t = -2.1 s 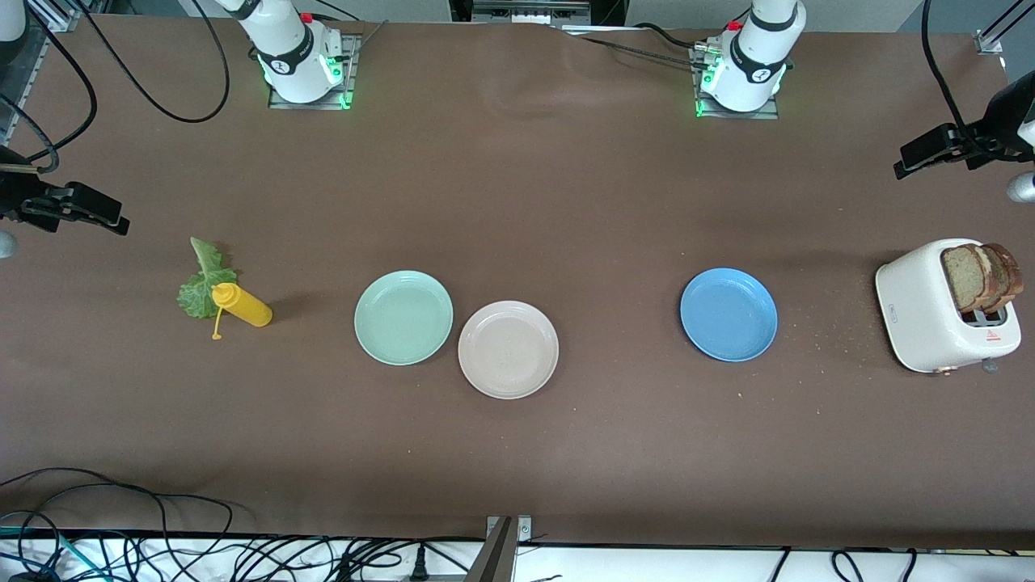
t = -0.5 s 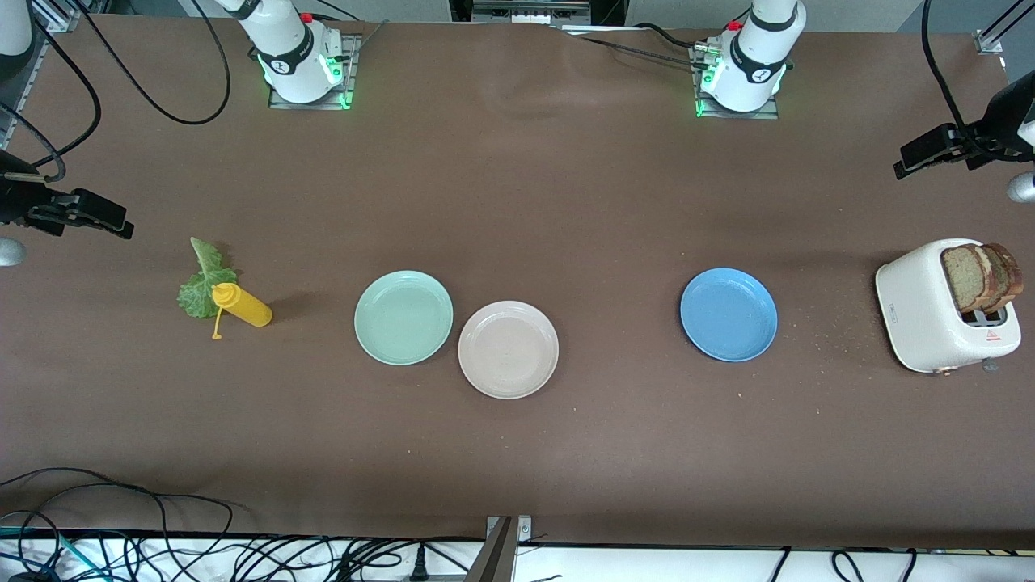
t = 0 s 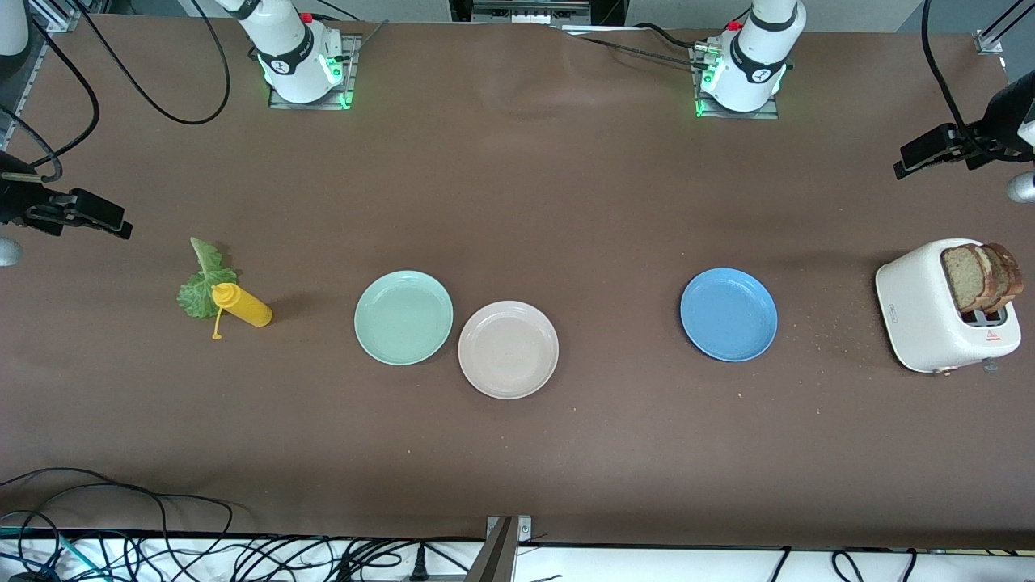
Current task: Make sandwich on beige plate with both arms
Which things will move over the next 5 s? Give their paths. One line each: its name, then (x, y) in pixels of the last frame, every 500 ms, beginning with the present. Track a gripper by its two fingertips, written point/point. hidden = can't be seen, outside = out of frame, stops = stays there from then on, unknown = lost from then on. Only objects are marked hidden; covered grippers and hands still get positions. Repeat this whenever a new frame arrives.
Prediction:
robot's left gripper: (898, 172)/(964, 163) (898, 172)/(964, 163) (898, 172)/(964, 163) (898, 172)/(964, 163) (898, 172)/(964, 163) (898, 172)/(964, 163) (898, 172)/(963, 164) (903, 186)/(966, 175) (926, 211)/(993, 195) (947, 229)/(1015, 216) (972, 263)/outside

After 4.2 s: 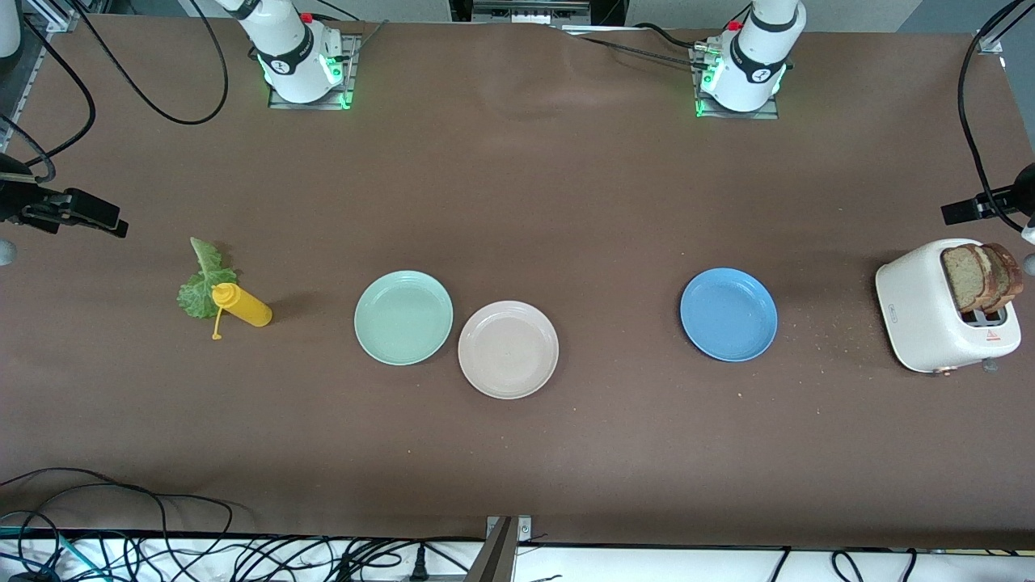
light bread slice: (961, 281) (961, 281) (961, 281) (961, 281) (961, 281) (961, 281) (961, 279) (939, 269) (843, 266) (711, 264) (657, 276)
robot's left gripper: (947, 213)/(1016, 195) (961, 247)/(1028, 239) (958, 275)/(1021, 272) (952, 281)/(1012, 279) (942, 279)/(997, 277) (959, 269)/(988, 267) (973, 267)/(981, 266) (964, 249)/(969, 249) (872, 243)/(875, 243) (736, 248)/(738, 248) (632, 263)/(633, 263)

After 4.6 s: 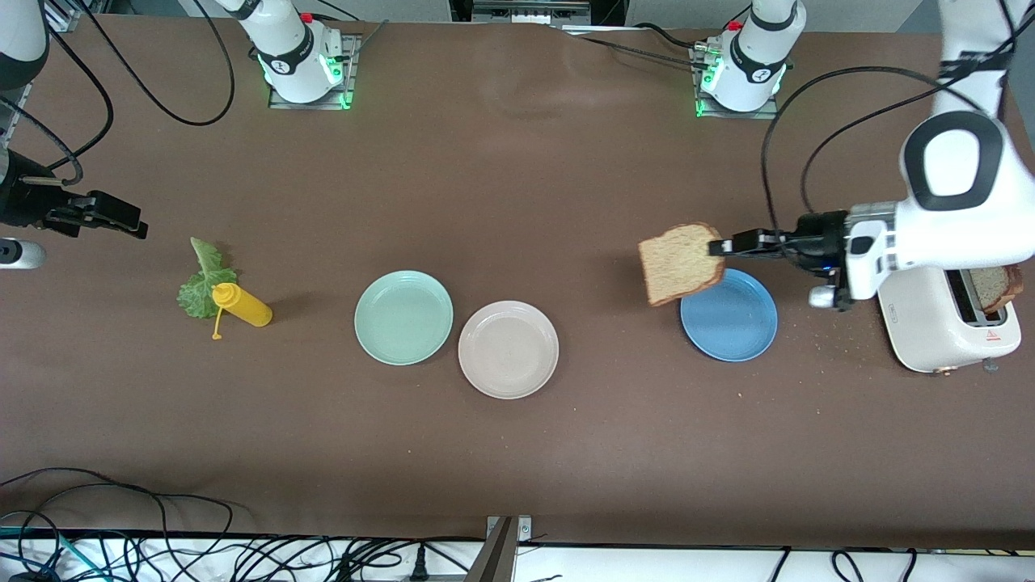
light bread slice: (681, 264) (651, 280) (621, 296) (591, 312) (561, 329) (531, 345) (514, 354) stops
robot's left gripper: (711, 248)/(713, 249) (613, 273)/(614, 273) (554, 301)/(556, 300) (527, 317)/(528, 316) (521, 322)/(523, 322) (524, 330)/(528, 328) (538, 347)/(556, 339) (572, 351)/(592, 343) (641, 340)/(665, 334) (700, 316)/(730, 317) (771, 288)/(811, 291)
robot's right gripper: (79, 231)/(140, 232) (77, 231)/(139, 233) (77, 231)/(138, 233) (77, 231)/(138, 233) (77, 231)/(138, 233) (77, 231)/(138, 233) (79, 233)/(141, 234) (79, 238)/(138, 242) (106, 262)/(160, 267) (148, 266)/(196, 268) (164, 263)/(207, 260)

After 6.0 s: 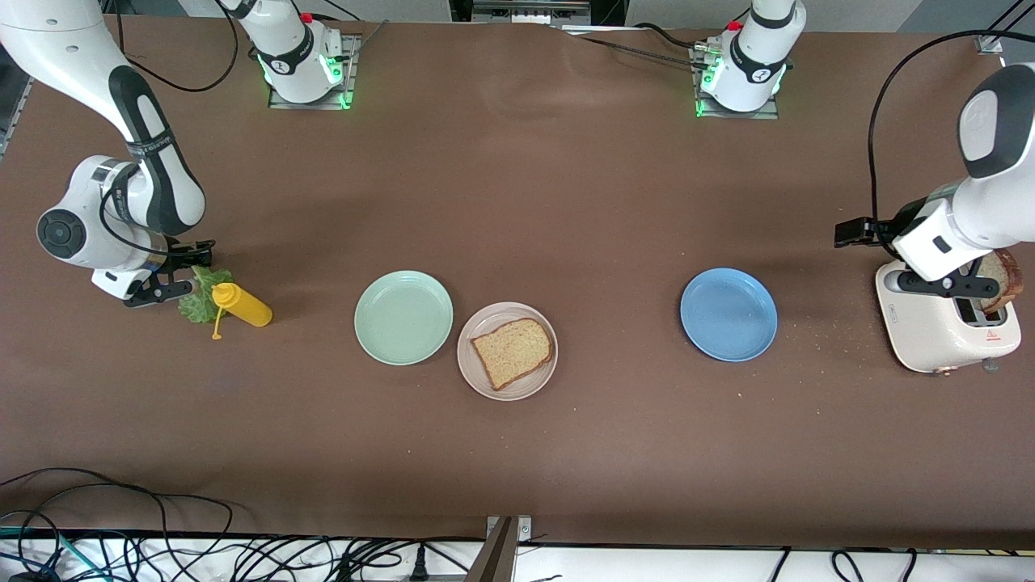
green lettuce leaf: (204, 289) (164, 304) (135, 316) (245, 335) (350, 342) (455, 349) (514, 354) (513, 358) stops
robot's left gripper: (837, 241)/(892, 247) (859, 243)/(918, 248) (853, 230)/(915, 233) (859, 207)/(923, 209) (866, 209)/(930, 211) stops
robot's right gripper: (195, 265)/(207, 262) (166, 274)/(168, 274) (108, 274)/(110, 274) (260, 294)/(262, 293) (398, 318)/(399, 317) (465, 334)/(467, 332) (491, 341)/(492, 340) (487, 350)/(488, 348) (481, 357)/(494, 340) (465, 369)/(493, 336) (364, 362)/(405, 329)

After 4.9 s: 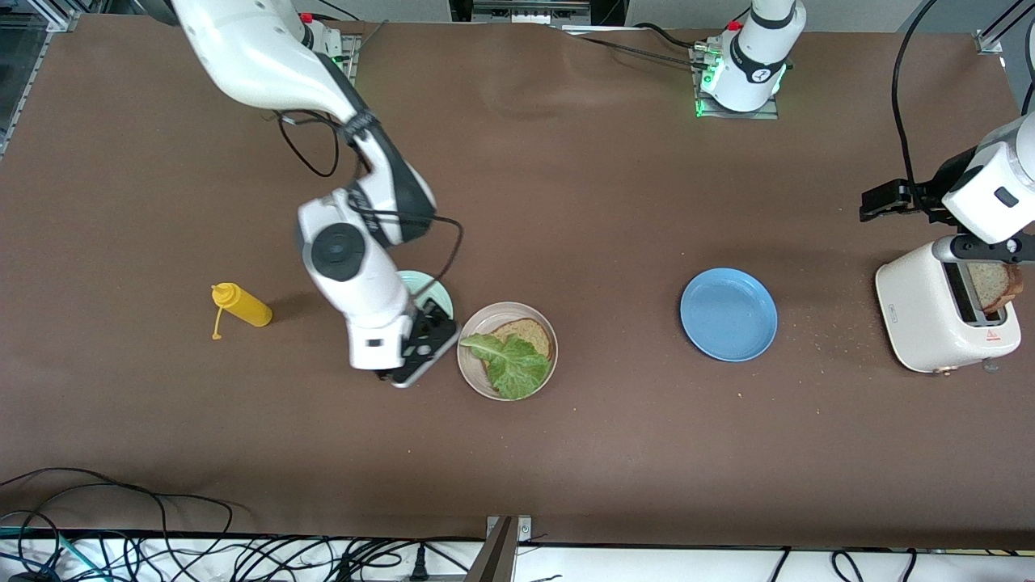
yellow mustard bottle: (243, 304) (243, 304) (243, 304) (243, 304) (243, 304) (243, 304) (243, 304) (244, 307) (283, 330) (343, 333) (385, 322)
robot's right gripper: (396, 370)/(433, 336) (212, 338)/(265, 313) (102, 307)/(149, 277) (150, 300)/(172, 259) (194, 305)/(206, 261) (214, 320)/(223, 277) (232, 326)/(241, 284) (255, 326)/(261, 296) (295, 342)/(297, 327) (334, 346)/(336, 339) (386, 329)/(389, 323)

